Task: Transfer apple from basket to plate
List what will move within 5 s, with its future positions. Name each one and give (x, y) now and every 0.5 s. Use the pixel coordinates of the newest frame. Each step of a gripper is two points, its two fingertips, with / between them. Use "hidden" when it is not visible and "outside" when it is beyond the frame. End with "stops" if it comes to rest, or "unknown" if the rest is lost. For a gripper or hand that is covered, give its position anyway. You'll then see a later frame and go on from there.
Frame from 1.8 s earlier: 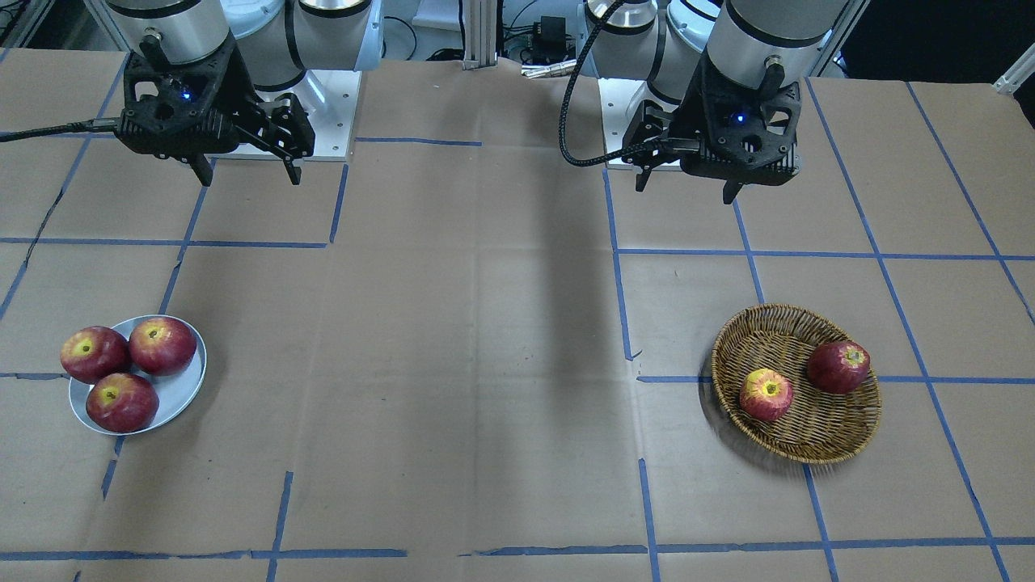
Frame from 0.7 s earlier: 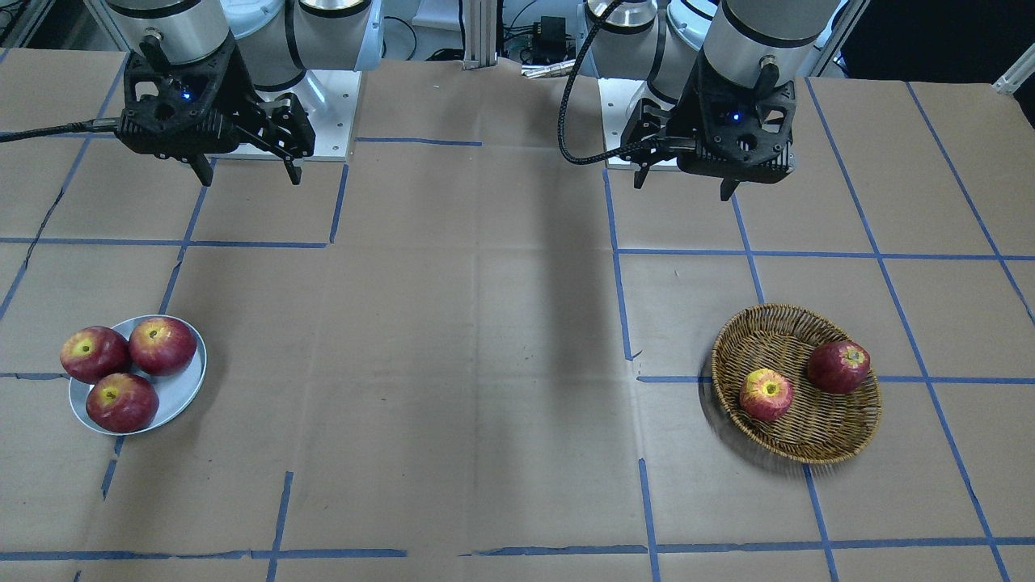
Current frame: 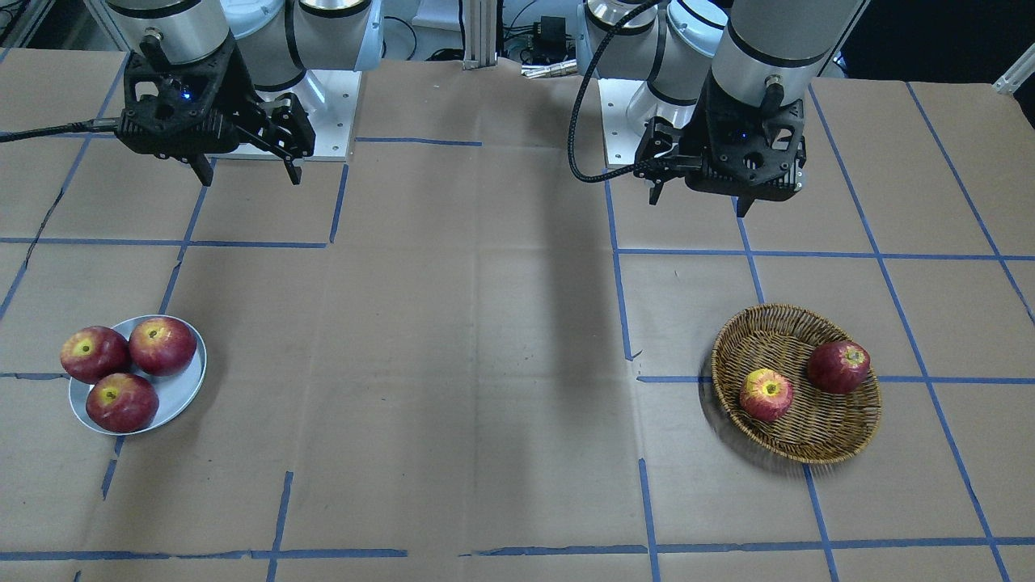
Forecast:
red-yellow apple: (767, 394) (767, 394) (767, 394) (767, 394) (767, 394) (767, 394) (772, 391) (778, 388) (770, 383) (643, 367) (582, 381)
robot's left gripper: (754, 227)/(676, 215) (818, 296)/(744, 282) (820, 342)/(753, 325) (816, 375)/(754, 357) (811, 401)/(752, 381) (798, 403)/(742, 384) (786, 408)/(739, 391) (784, 410)/(748, 397) (779, 385)/(738, 375) (665, 372)/(624, 367) (546, 399)/(506, 397)

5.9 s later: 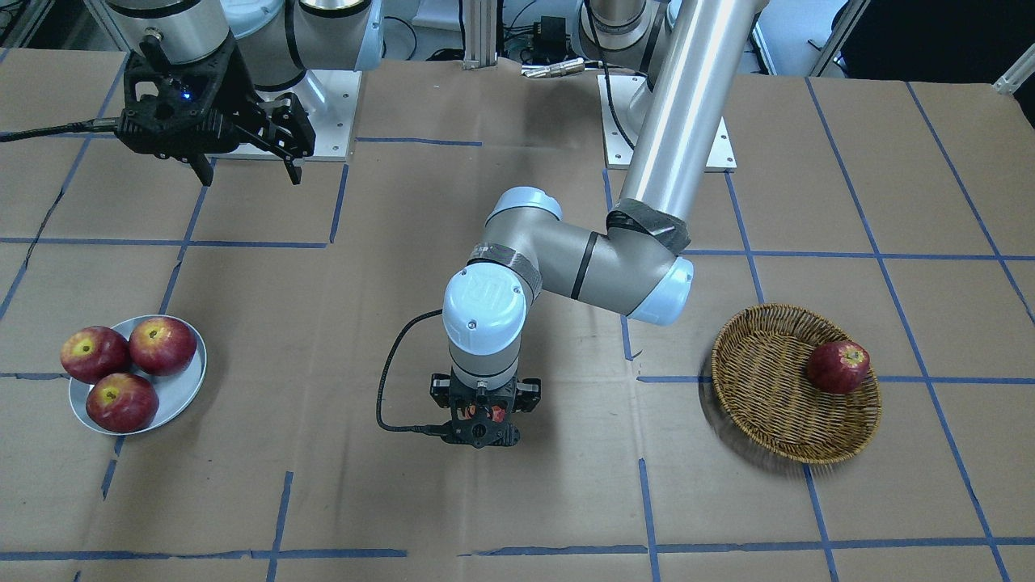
robot's left gripper: (506, 412)/(468, 410) (503, 408)/(465, 406) (498, 403)/(457, 400) (500, 399)/(451, 395) (529, 368)/(463, 364) (667, 290)/(589, 284) (749, 187)/(667, 181) (750, 170)/(669, 163) stops
robot's right gripper: (296, 180)/(216, 181) (296, 180)/(216, 181) (296, 180)/(216, 181) (297, 180)/(216, 181) (297, 181)/(217, 182) (297, 181)/(217, 182) (303, 194)/(222, 192) (379, 237)/(300, 235) (464, 305)/(391, 302) (503, 356)/(436, 353) (503, 395)/(441, 391)

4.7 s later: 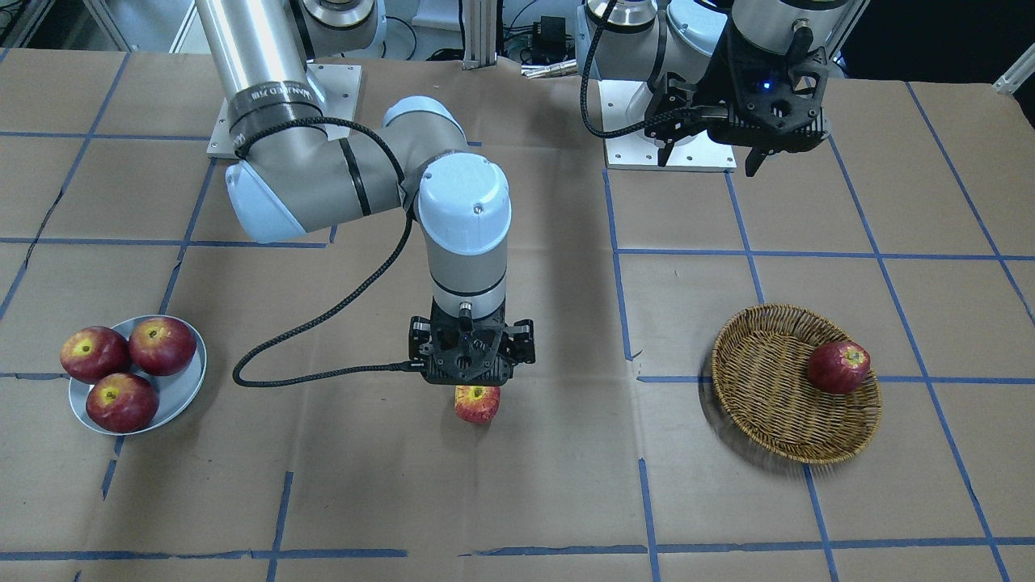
red-yellow apple: (477, 396) (477, 396) (477, 396) (474, 394) (446, 382) (339, 345) (246, 338) (159, 342) (104, 346) stops
robot's right gripper: (505, 374)/(441, 371) (502, 398)/(441, 395) (505, 395)/(447, 393) (494, 395)/(455, 393) (478, 376)/(438, 374) (330, 329)/(285, 330) (152, 311)/(105, 315) (126, 333)/(83, 340) (138, 342)/(97, 348) (137, 343)/(81, 351) (100, 329)/(20, 339)

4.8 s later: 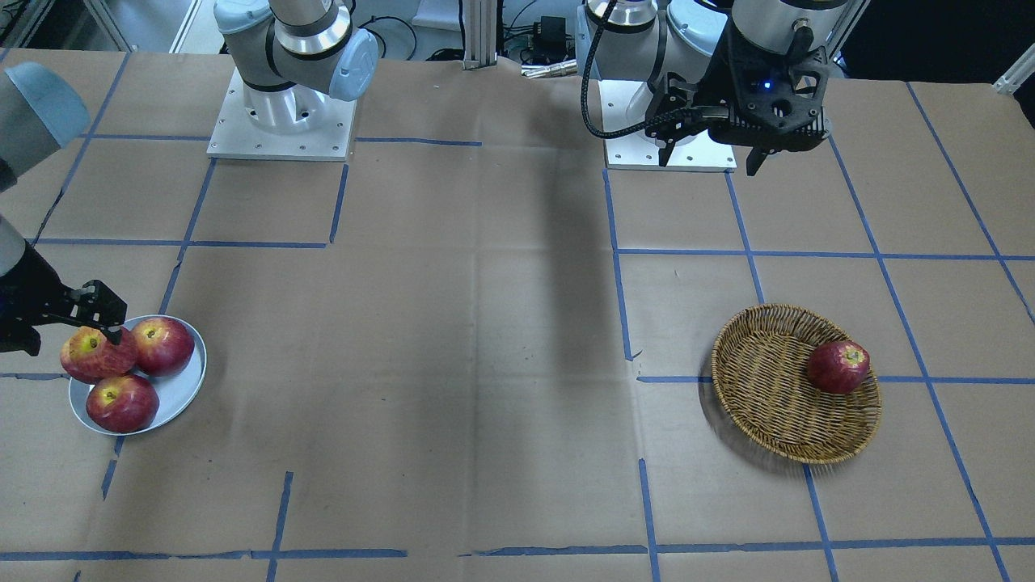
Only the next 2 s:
robot's right gripper: (118, 338)/(43, 347) (100, 292)/(12, 305) (215, 205)/(129, 213) (290, 179)/(208, 183) (294, 181)/(213, 184)

